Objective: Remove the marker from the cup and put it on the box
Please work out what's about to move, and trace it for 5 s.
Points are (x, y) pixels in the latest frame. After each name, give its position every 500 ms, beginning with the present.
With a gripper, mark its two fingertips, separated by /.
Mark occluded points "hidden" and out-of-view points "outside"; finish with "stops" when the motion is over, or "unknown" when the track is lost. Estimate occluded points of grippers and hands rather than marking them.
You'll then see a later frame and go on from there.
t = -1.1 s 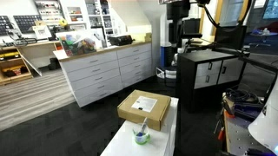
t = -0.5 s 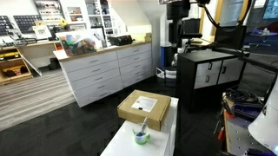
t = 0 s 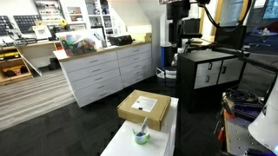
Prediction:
gripper: (179, 48)/(174, 53) (178, 48)/(174, 54) (171, 59)/(168, 66) (157, 78)/(155, 88) (151, 101)/(153, 114) (149, 104)/(151, 117) (150, 105)/(154, 119) (147, 103)/(153, 114) (142, 108)/(149, 118) (141, 116)/(149, 125) (142, 116)/(150, 125)

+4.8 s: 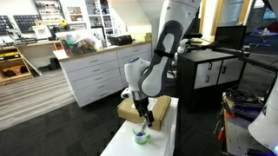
marker with blue cap: (142, 128) (142, 128) (142, 128) (142, 128) (142, 128) (141, 127) (139, 124) (137, 115) (135, 101) (136, 94) (142, 99)
gripper: (142, 116)/(150, 125) (144, 117)/(152, 126) (146, 121)/(153, 127) (146, 121)/(151, 126) (143, 119)/(148, 124) (145, 121)/(147, 123) (145, 118)/(147, 120) (141, 108)/(143, 110) (139, 93)/(140, 95) (142, 88)/(143, 90) (148, 96)/(148, 98)

